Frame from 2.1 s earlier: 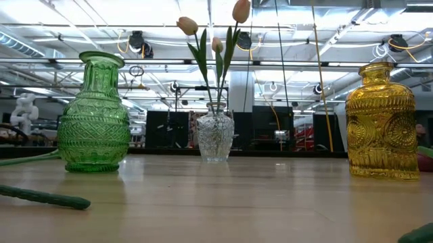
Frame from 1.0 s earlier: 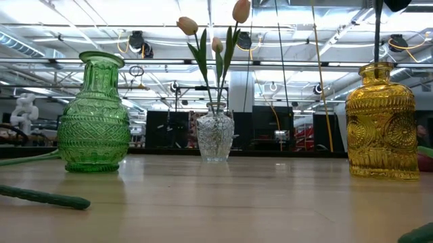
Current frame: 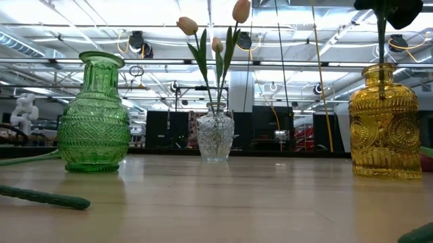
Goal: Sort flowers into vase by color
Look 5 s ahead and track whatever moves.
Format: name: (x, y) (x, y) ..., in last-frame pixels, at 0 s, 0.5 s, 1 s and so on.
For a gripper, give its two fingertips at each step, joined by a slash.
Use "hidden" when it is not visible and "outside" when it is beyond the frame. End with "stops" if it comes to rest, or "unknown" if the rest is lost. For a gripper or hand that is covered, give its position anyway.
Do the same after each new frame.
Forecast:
blue flower bunch: (382, 42) (369, 44) (362, 49) stops
robot's left gripper: outside outside outside outside outside outside outside outside outside outside (428, 19)/outside
robot's right gripper: (357, 4)/(355, 7) (359, 1)/(353, 17) outside/(348, 14) outside/(355, 5) outside/(359, 5) outside outside outside outside outside outside

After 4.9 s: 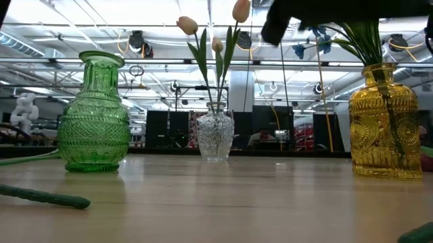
blue flower bunch: (418, 235) (418, 235) (415, 232) (411, 230) (403, 224) (378, 205) hidden hidden hidden hidden hidden

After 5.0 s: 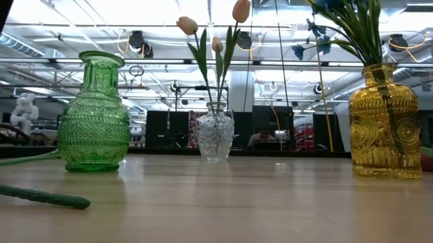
robot's left gripper: outside outside outside outside outside outside outside (331, 22)/outside (345, 43)/(384, 11) (350, 65)/(405, 25) (349, 52)/(388, 24)

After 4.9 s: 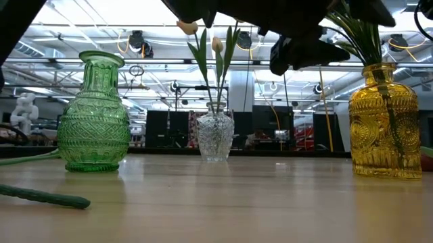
blue flower bunch: hidden hidden hidden hidden (390, 34) (388, 36) (385, 39) (383, 42) (385, 44) (386, 47) (387, 49)
robot's left gripper: (348, 53)/(393, 20) (356, 42)/(382, 23) (361, 28)/(381, 13) (357, 8)/outside (350, 9)/outside (348, 11)/outside (347, 12)/outside (346, 13)/outside (344, 16)/(361, 3) (344, 18)/(362, 6) (342, 31)/(363, 17)

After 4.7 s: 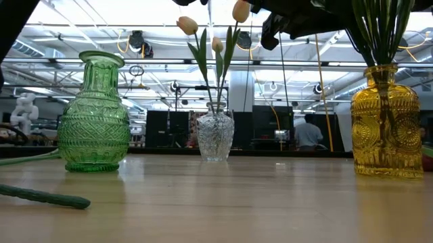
blue flower bunch: (364, 47) (360, 47) (356, 46) stops
robot's left gripper: (344, 24)/(361, 12) (336, 35)/(372, 12) (324, 31)/outside (312, 13)/outside outside outside outside outside outside outside outside

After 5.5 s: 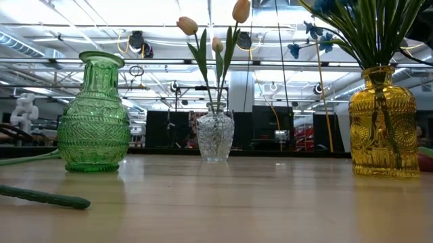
blue flower bunch: (43, 197) (43, 197) (43, 197) (42, 198) (39, 200) (52, 193) hidden hidden hidden (233, 11) (198, 15)

